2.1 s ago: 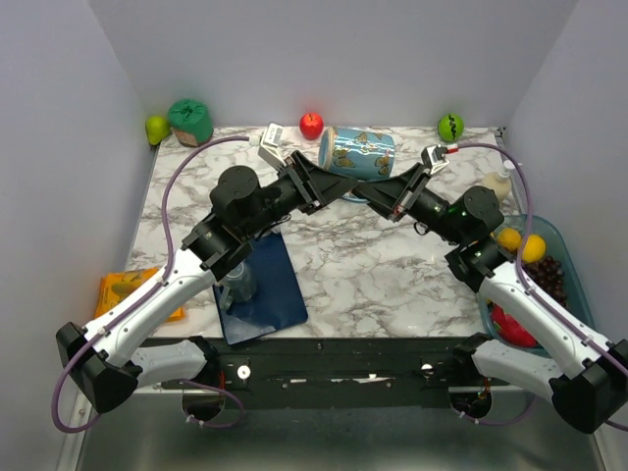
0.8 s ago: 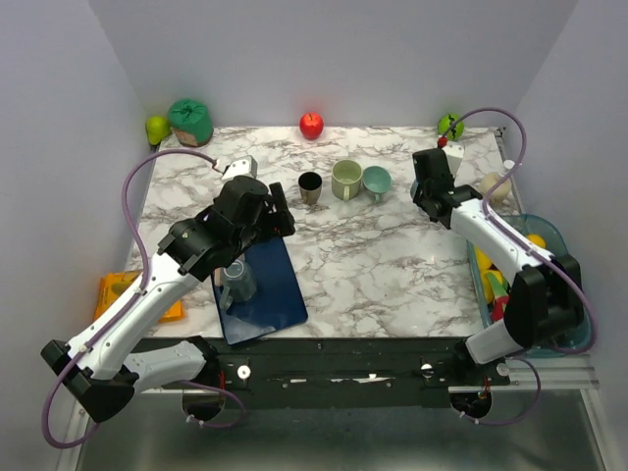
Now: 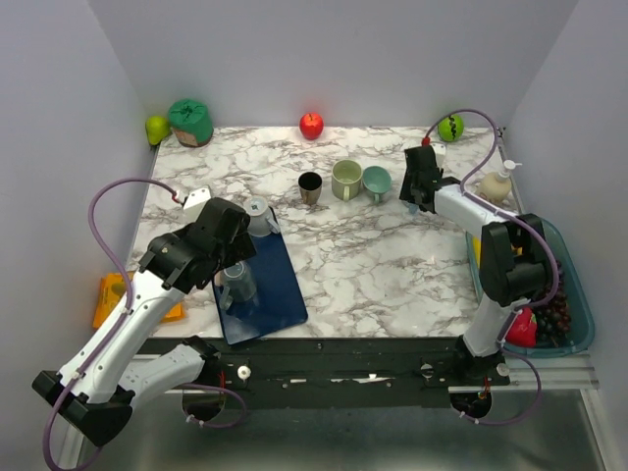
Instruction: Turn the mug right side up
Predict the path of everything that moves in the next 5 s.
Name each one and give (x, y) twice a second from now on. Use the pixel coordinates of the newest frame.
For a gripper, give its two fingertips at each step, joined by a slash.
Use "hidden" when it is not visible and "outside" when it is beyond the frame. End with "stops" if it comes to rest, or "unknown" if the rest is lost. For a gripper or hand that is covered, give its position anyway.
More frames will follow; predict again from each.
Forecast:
grey-green mug: (237, 282) (237, 282) (239, 282) (245, 279) (250, 277) (250, 275) (248, 275) (264, 292) (274, 302) stops
robot's left gripper: (212, 260)/(246, 247) (211, 292)/(243, 279) (227, 289)/(258, 281) (237, 288)/(265, 281) (248, 291)/(265, 286) (252, 288)/(257, 286) (254, 286)/(256, 286) (267, 271)/(267, 271) (261, 278)/(261, 278) (249, 279)/(254, 278) (224, 274)/(244, 269)
robot's right gripper: (410, 194)/(425, 197) (415, 172)/(440, 182) (418, 170)/(443, 182) (416, 182)/(439, 194) (408, 202)/(430, 213) (405, 209)/(426, 219) (399, 216)/(419, 225) (363, 261)/(379, 264) (315, 291)/(336, 291) (300, 290)/(320, 278) (274, 296)/(284, 272)

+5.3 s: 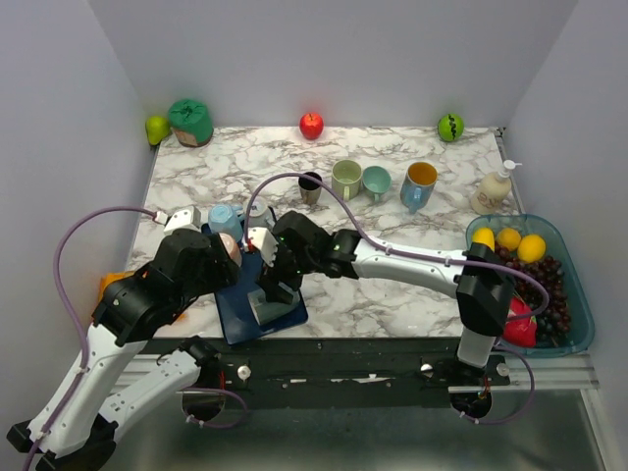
grey-green mug: (274, 302) (273, 302) (271, 303) (272, 289) (281, 259) (302, 252) (312, 262) (313, 267) (307, 270) (290, 271) (280, 271)
robot's left gripper: (215, 272)/(238, 266) (211, 270)/(236, 263) (209, 267)/(235, 260) (205, 268)/(233, 261) (226, 265)/(256, 263) (255, 240)/(281, 248) (282, 241)/(303, 244) (310, 256)/(310, 256) (299, 259)/(300, 259) (283, 261)/(283, 261) (266, 259)/(272, 262)
robot's right gripper: (267, 301)/(273, 276) (261, 307)/(265, 283) (262, 297)/(262, 295) (269, 289)/(269, 287) (282, 248)/(284, 246) (313, 246)/(315, 244) (324, 257)/(325, 254) (324, 261)/(325, 258) (320, 264)/(321, 260) (306, 273)/(309, 265) (299, 276)/(300, 272)

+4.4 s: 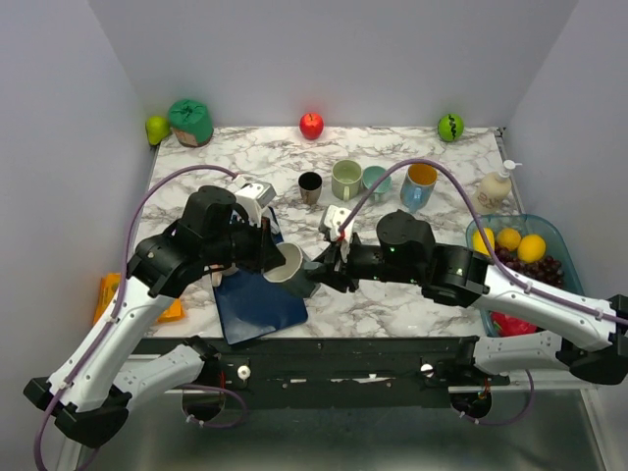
grey-green mug: (292, 271) (277, 275) (303, 249) (321, 226) (310, 214) stops
robot's left gripper: (285, 260)/(286, 260) (268, 263)/(270, 264) (252, 233)/(284, 240) (237, 236)/(271, 237) (226, 245)/(261, 243) (219, 255)/(253, 252) (213, 265)/(246, 258) (211, 269)/(241, 260) (226, 273)/(248, 266) (230, 271)/(242, 267) (233, 270)/(234, 269)
robot's right gripper: (308, 272)/(311, 263) (299, 276)/(300, 273) (327, 268)/(330, 266) (332, 235)/(335, 233) (316, 224)/(318, 223) (308, 228)/(325, 221) (327, 222)/(352, 217) (347, 228)/(372, 225) (351, 231)/(376, 228) stops

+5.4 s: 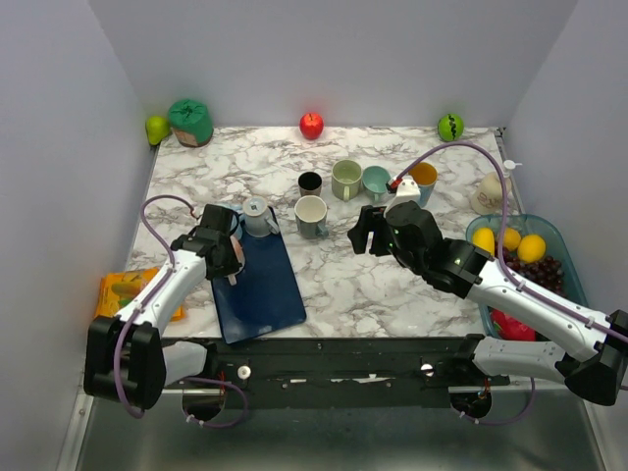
pink mug: (229, 255) (238, 241) (268, 213) (293, 185) (288, 187) (271, 199) (260, 201) (251, 202) (245, 203) (243, 199) (273, 197)
robot's left gripper: (231, 270)/(233, 269) (240, 256)/(242, 255) (274, 238)/(275, 237) (292, 205)/(293, 204) (296, 198)/(296, 198) (288, 208)/(288, 208) (275, 213)/(275, 213) (270, 209)/(270, 209) (267, 206)/(267, 206) (267, 206)/(267, 206) (269, 220)/(272, 217)
robot's right gripper: (350, 232)/(376, 229) (341, 239)/(365, 236) (318, 246)/(336, 247) (302, 233)/(314, 239) (297, 215)/(304, 223) (284, 228)/(298, 221) (255, 237)/(274, 227) (251, 227)/(268, 221) (255, 224)/(260, 222) (256, 219)/(262, 217) (282, 216)/(283, 216)

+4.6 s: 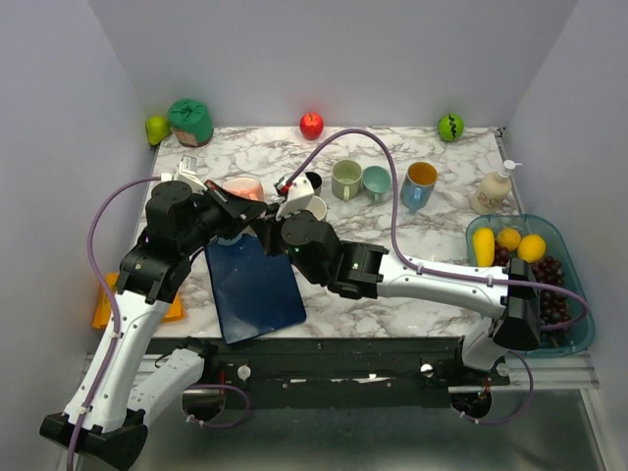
pink mug: (242, 198) (281, 197) (330, 220) (353, 246) (355, 247) (350, 248) (356, 256) (359, 243) (359, 239) (361, 235) (361, 233)
robot's left gripper: (267, 205)/(267, 205) (269, 221)/(273, 217) (264, 229)/(282, 225) (291, 243)/(310, 250) (293, 243)/(314, 250) (316, 258)/(336, 262) (341, 253)/(341, 253) (346, 243)/(346, 243) (344, 239)/(344, 239) (342, 229)/(347, 231) (334, 214)/(351, 220)
robot's right gripper: (258, 218)/(259, 218) (284, 214)/(286, 214) (338, 228)/(340, 229) (369, 254)/(369, 255) (368, 250)/(368, 252) (365, 252)/(365, 254) (370, 258)/(369, 260) (375, 252)/(371, 272) (379, 260)/(379, 283) (383, 260)/(389, 286) (385, 259)/(393, 284)

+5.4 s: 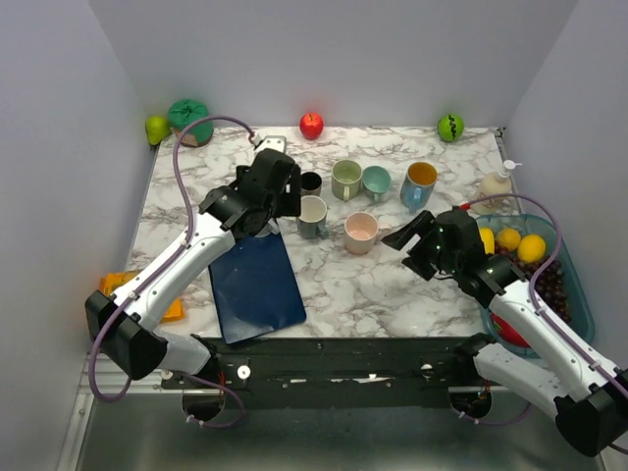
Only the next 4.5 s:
pale grey footed mug: (259, 217) (259, 217) (259, 217) (259, 217) (257, 217) (256, 220) (264, 227) (277, 211) (293, 185) (303, 166)
robot's left gripper: (262, 201)/(294, 202) (253, 233)/(278, 220) (258, 226)/(275, 212) (261, 227)/(270, 220) (263, 225)/(266, 223) (264, 226)/(264, 226) (267, 241)/(267, 241) (291, 223)/(291, 223) (302, 194)/(302, 194) (304, 189)/(304, 189)
robot's right gripper: (385, 240)/(403, 259) (386, 244)/(408, 259) (381, 249)/(404, 262) (384, 252)/(407, 264) (385, 256)/(408, 268) (386, 256)/(409, 268) (377, 254)/(398, 266) (332, 251)/(347, 257) (314, 211)/(317, 216) (308, 193)/(308, 196)

